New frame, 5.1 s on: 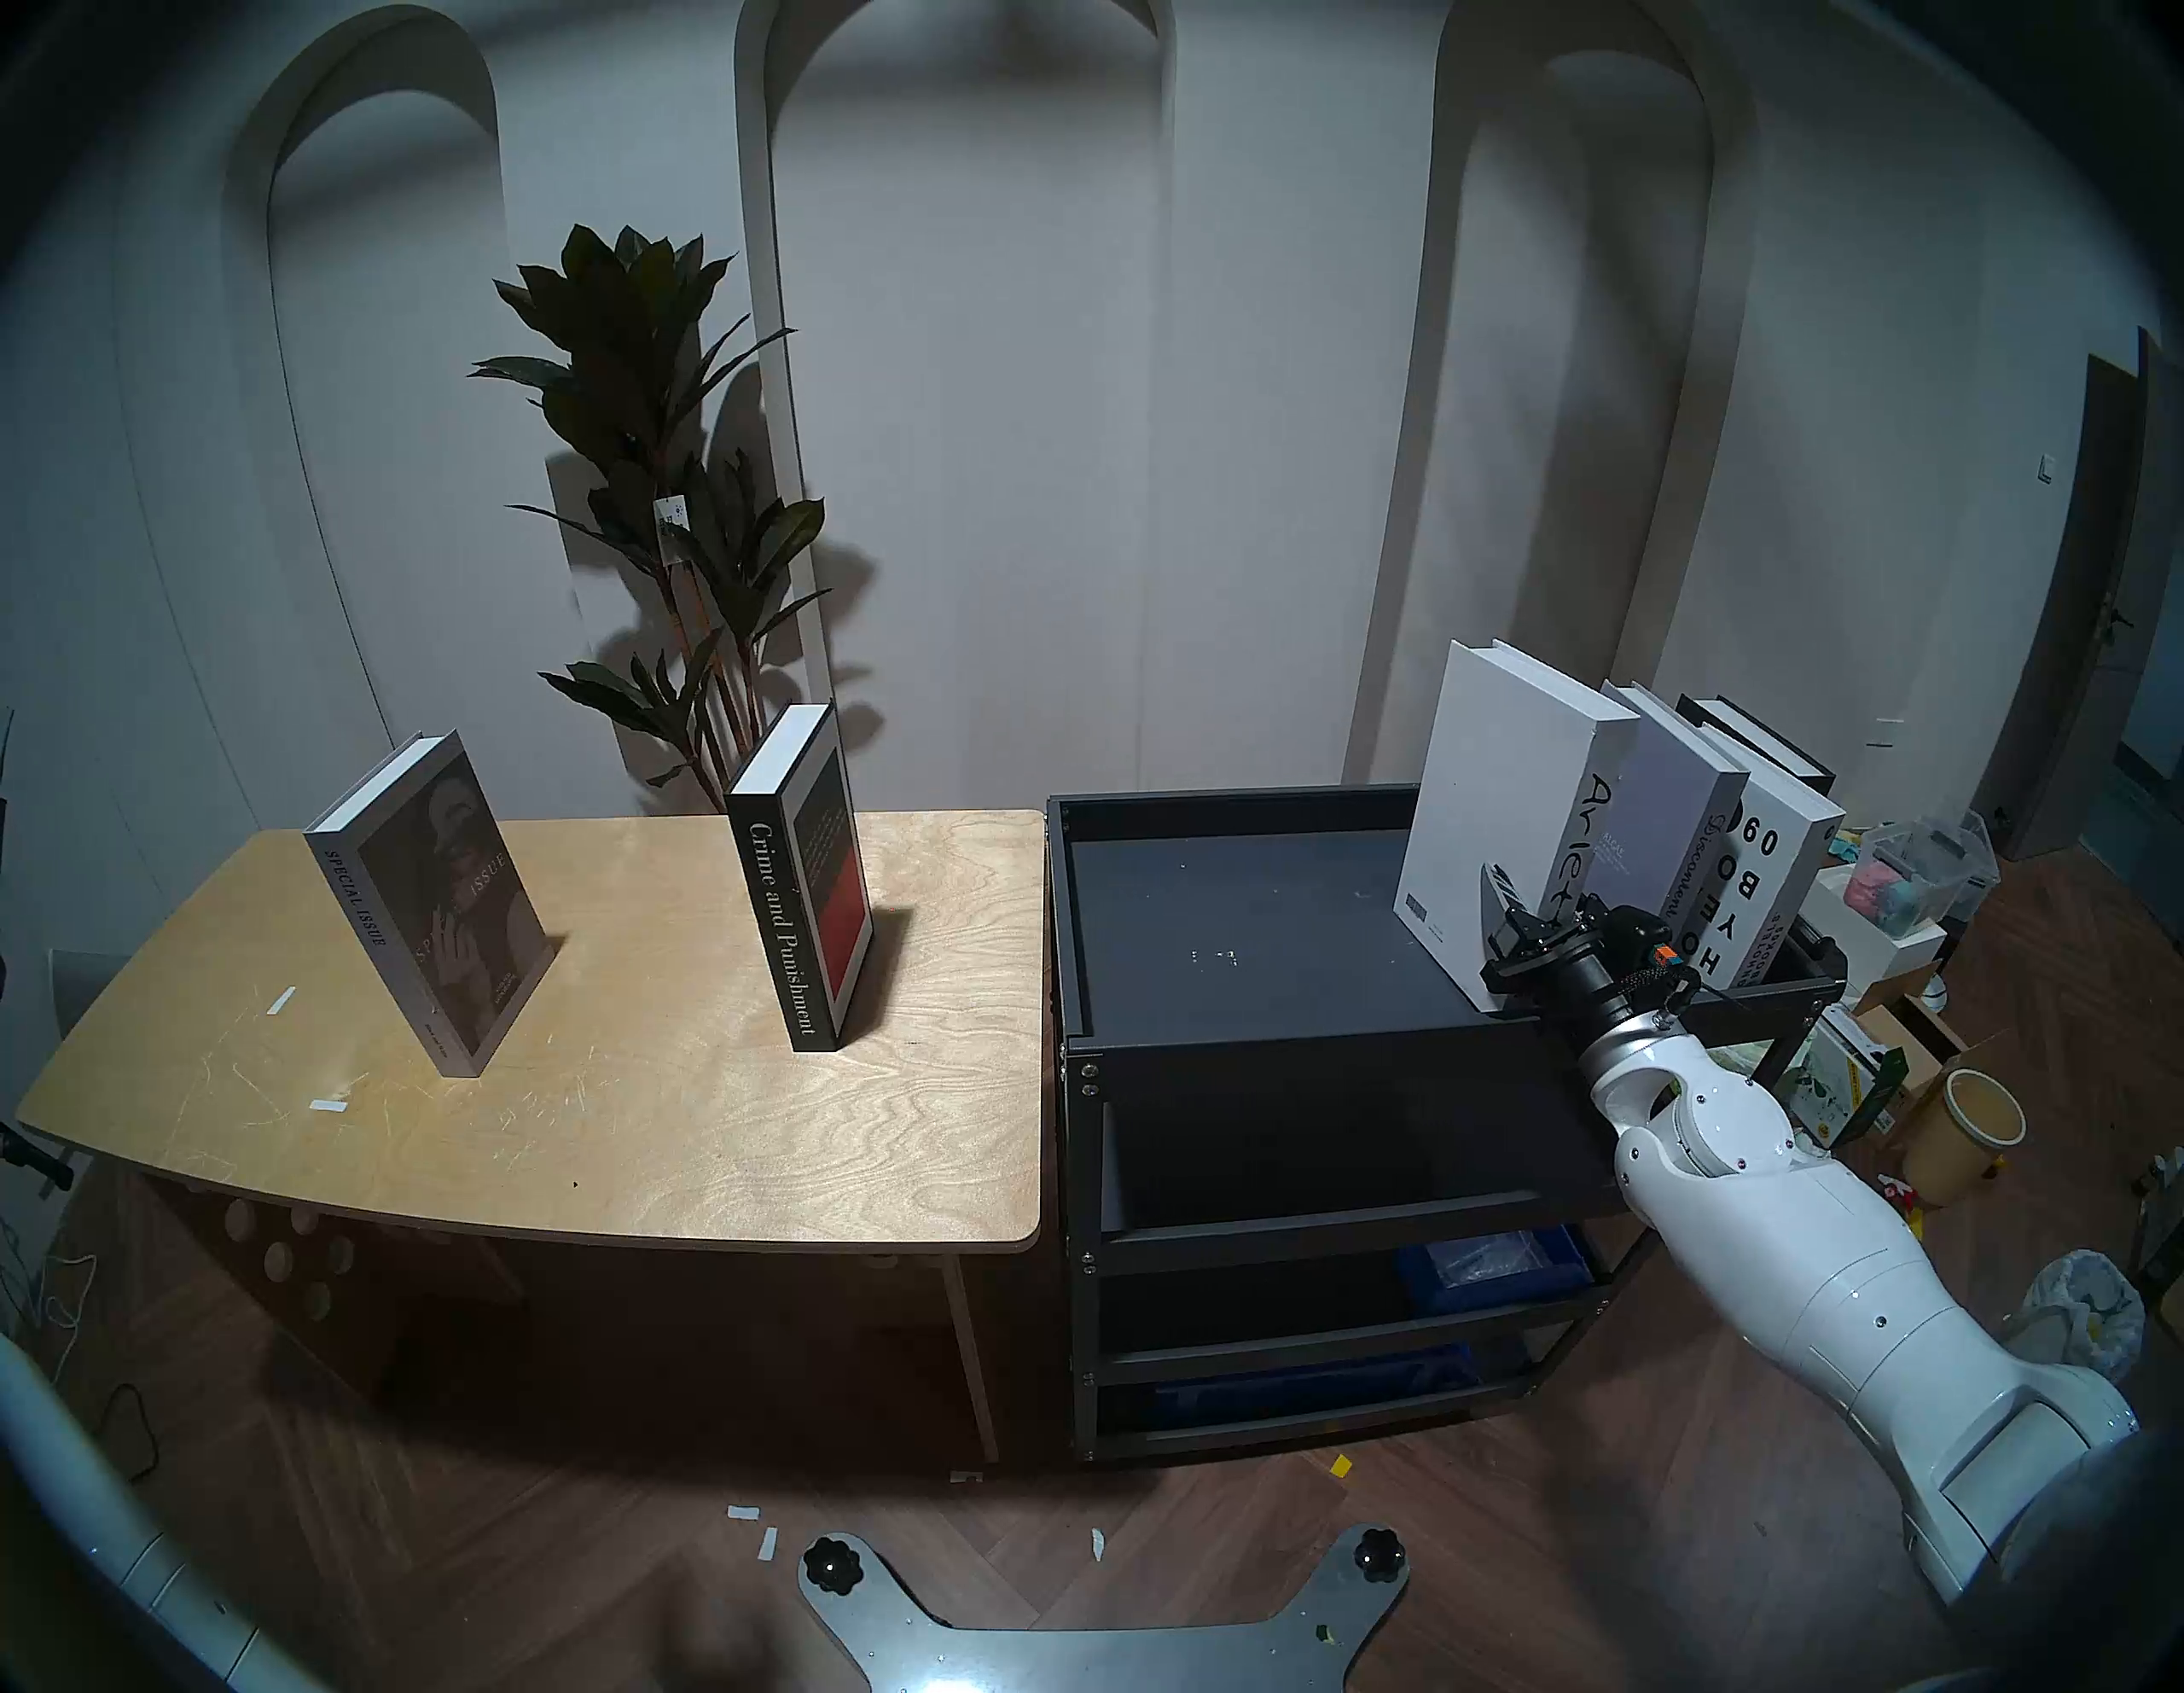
robot's right gripper: (1504, 858)/(1469, 864) (1524, 860)/(1475, 867) (1556, 818)/(1481, 829) (1625, 664)/(1545, 673) (1730, 538)/(1652, 535) (1585, 426)/(1518, 414) (1376, 486)/(1311, 464) (1235, 532)/(1162, 500) (1151, 546)/(1069, 512) (1036, 644)/(945, 616) (947, 704)/(845, 688)

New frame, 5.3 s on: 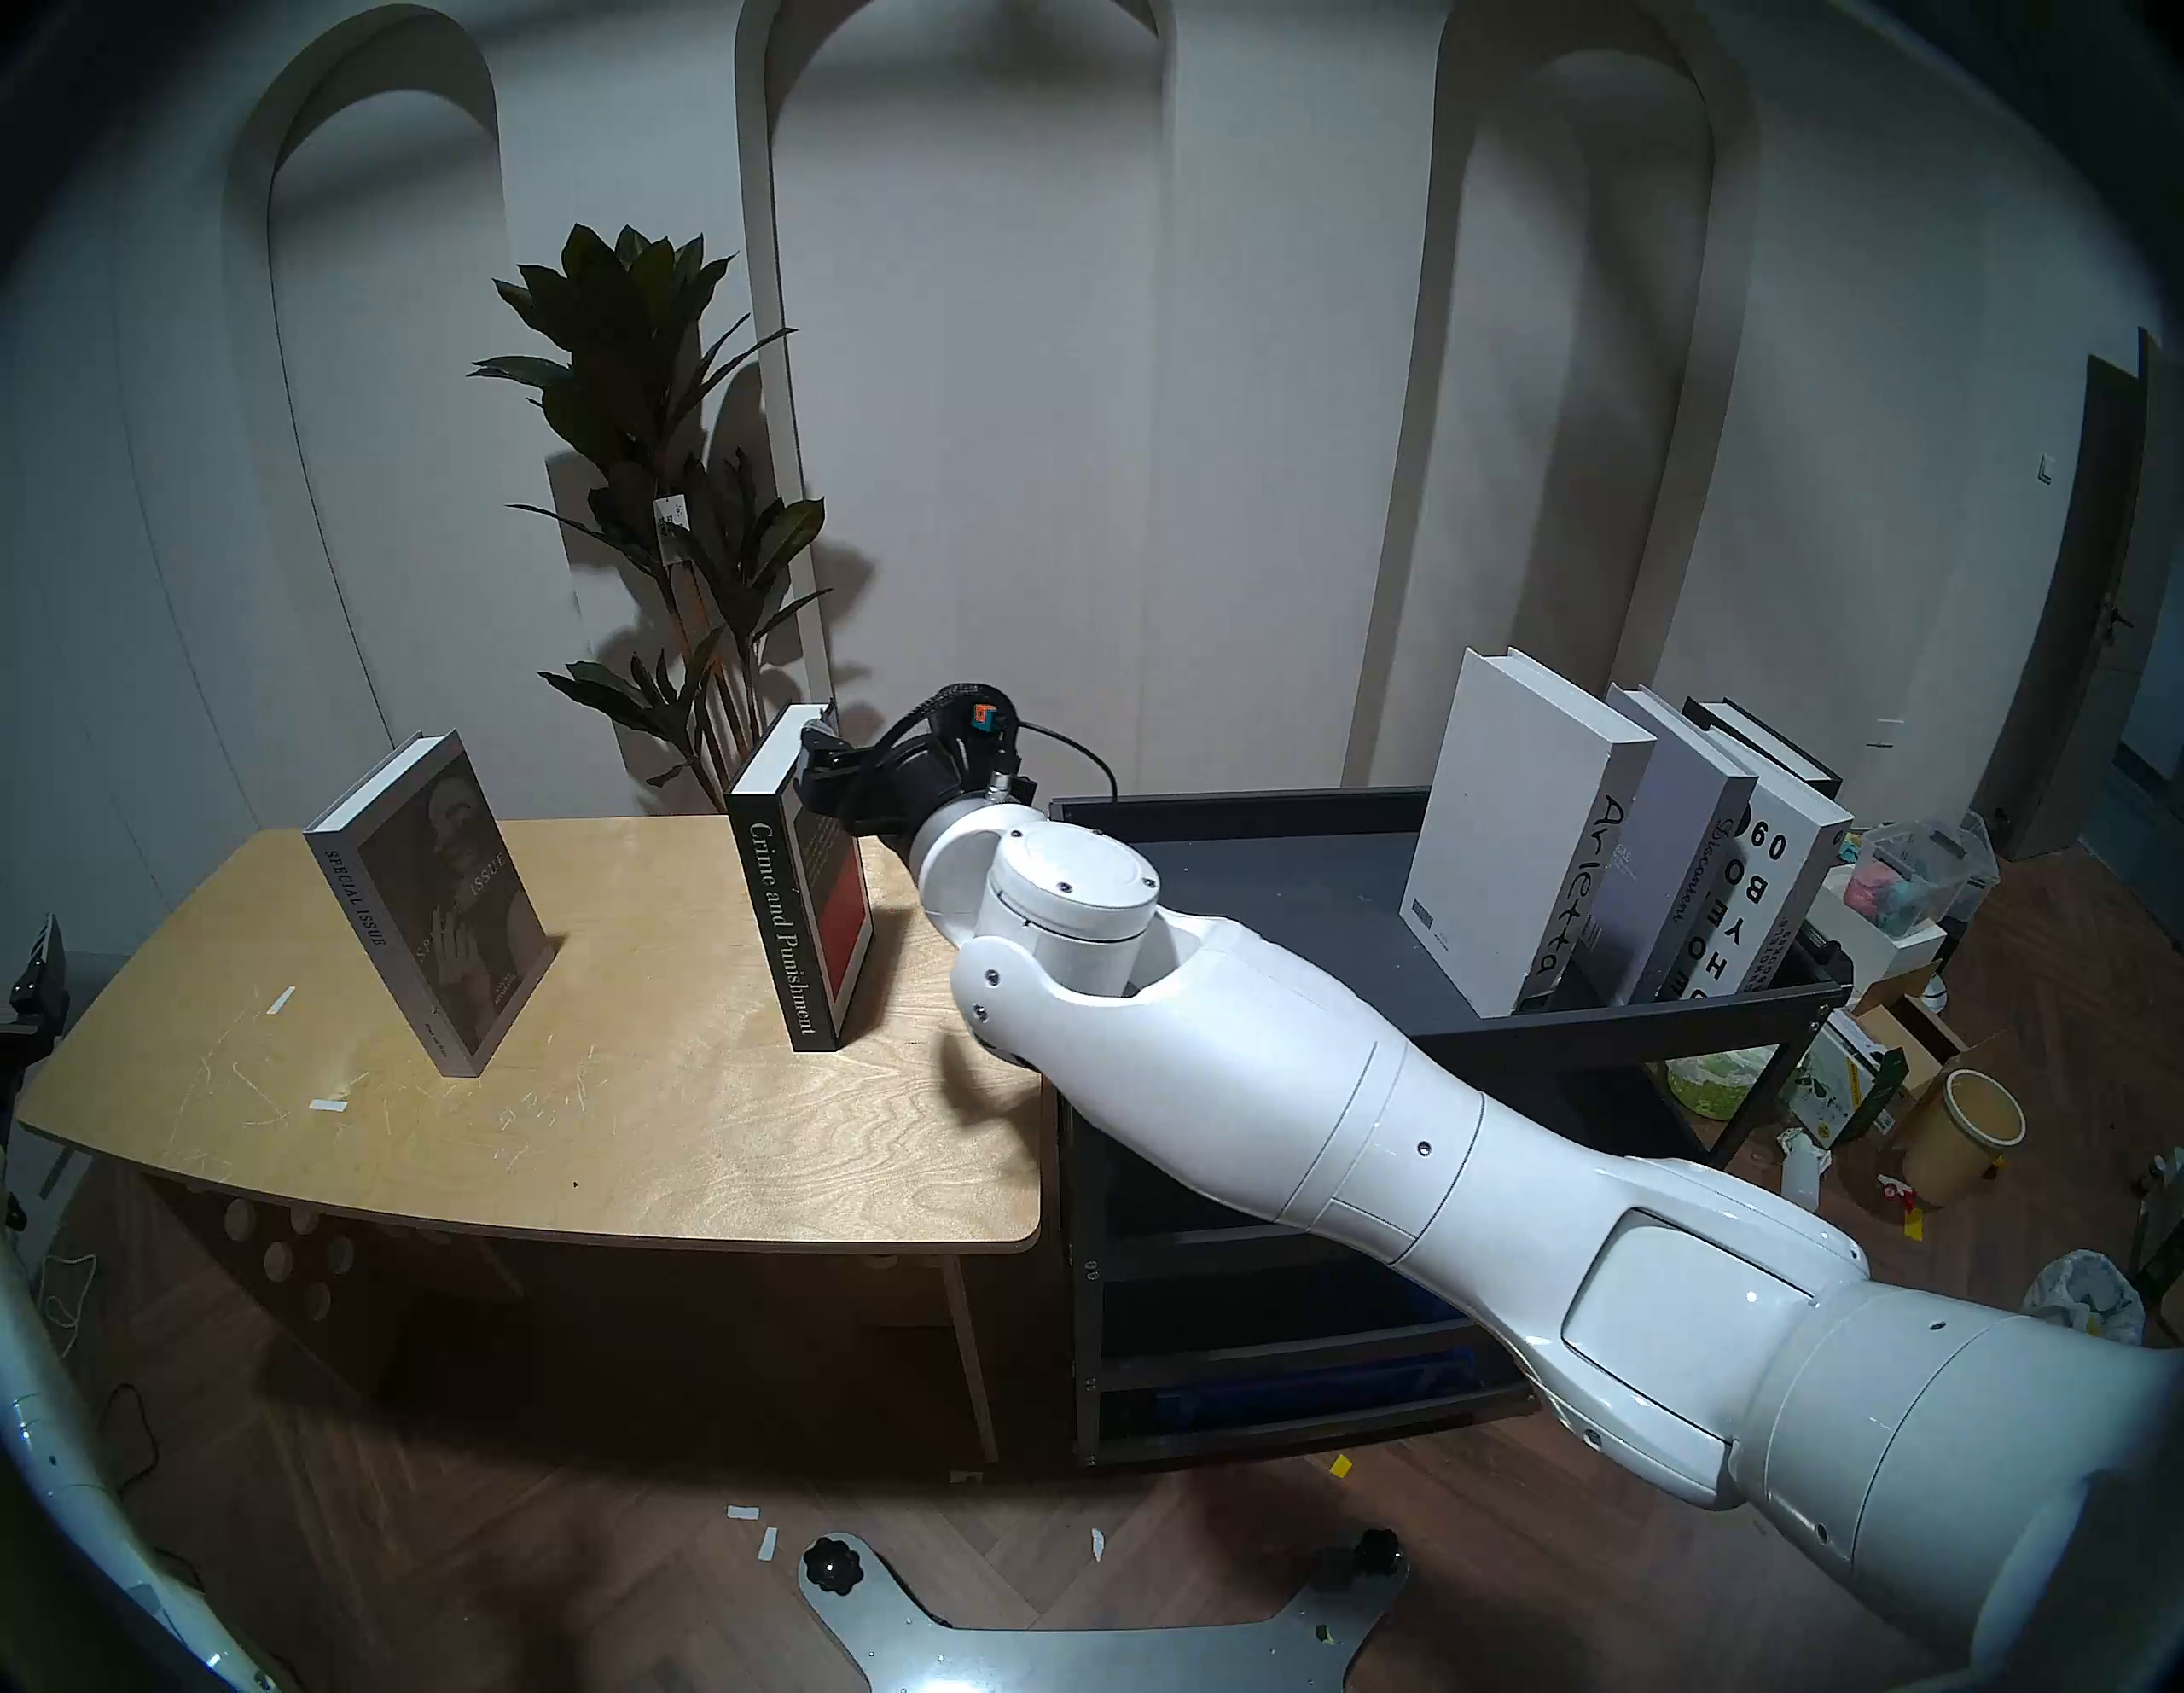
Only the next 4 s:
black Crime and Punishment book: (802, 874) (802, 874) (802, 874) (802, 874) (802, 874) (802, 874) (805, 874) (804, 853) (793, 802)
robot's right gripper: (911, 733)/(805, 726) (851, 721)/(734, 711) (847, 746)/(730, 736) (799, 795)/(684, 791) (800, 800)/(687, 793) (790, 815)/(680, 812) (823, 811)/(720, 809) (799, 813)/(755, 814) (796, 792)/(755, 791)

